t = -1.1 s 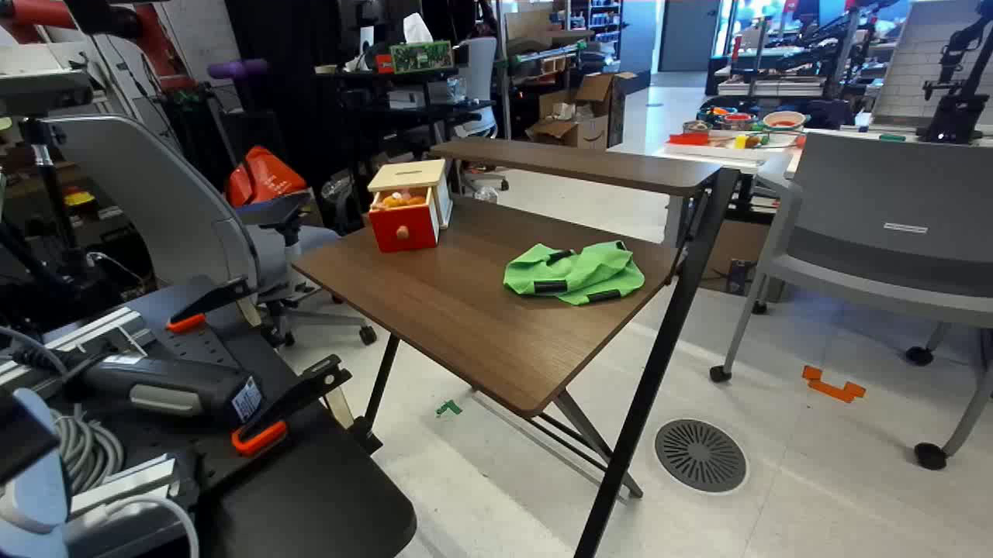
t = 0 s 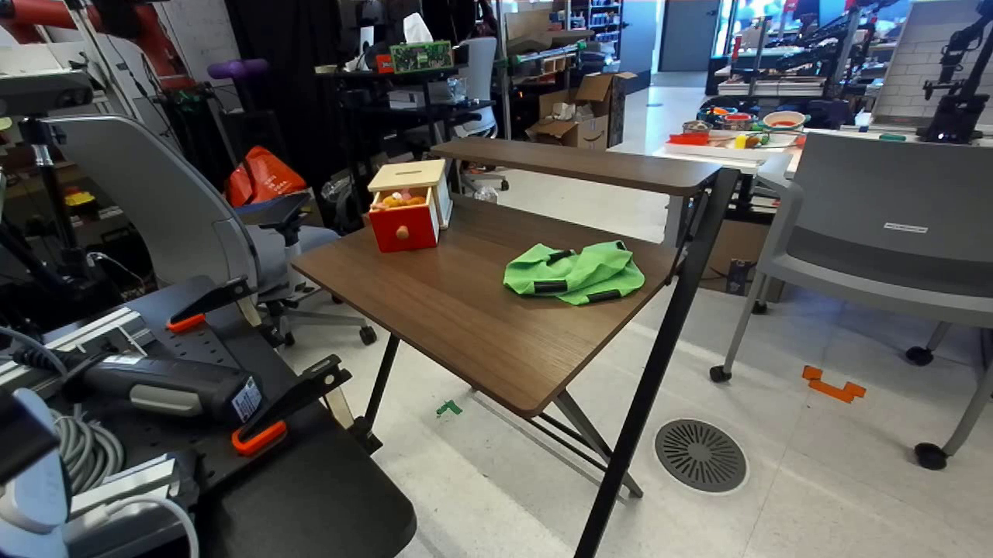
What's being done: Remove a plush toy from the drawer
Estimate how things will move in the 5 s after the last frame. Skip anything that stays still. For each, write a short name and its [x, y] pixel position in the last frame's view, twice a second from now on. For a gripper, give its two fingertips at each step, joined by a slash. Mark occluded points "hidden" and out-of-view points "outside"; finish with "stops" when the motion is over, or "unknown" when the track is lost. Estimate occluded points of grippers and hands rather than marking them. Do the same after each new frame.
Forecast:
gripper: [128, 2]/[134, 30] [261, 113]/[238, 101] [307, 189]/[283, 169] [354, 198]/[329, 179] [359, 196]/[334, 176] [393, 185]/[372, 163] [400, 193]/[379, 172] [394, 187]/[367, 171] [411, 180]/[380, 166] [409, 192]/[376, 181] [415, 201]/[382, 192]

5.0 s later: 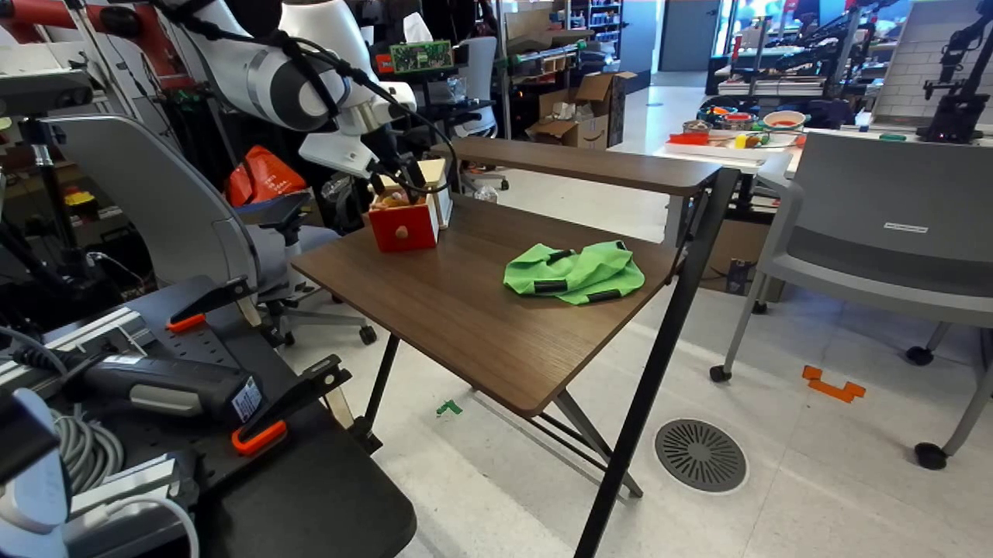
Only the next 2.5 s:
orange plush toy: [400, 201] [401, 201] [402, 195] [420, 201] [451, 217] [459, 244]
gripper: [415, 201]/[382, 192] [412, 202]/[399, 198] [409, 197]/[406, 196] [413, 164]/[410, 163] [463, 200]/[460, 199] [472, 244]/[470, 242]

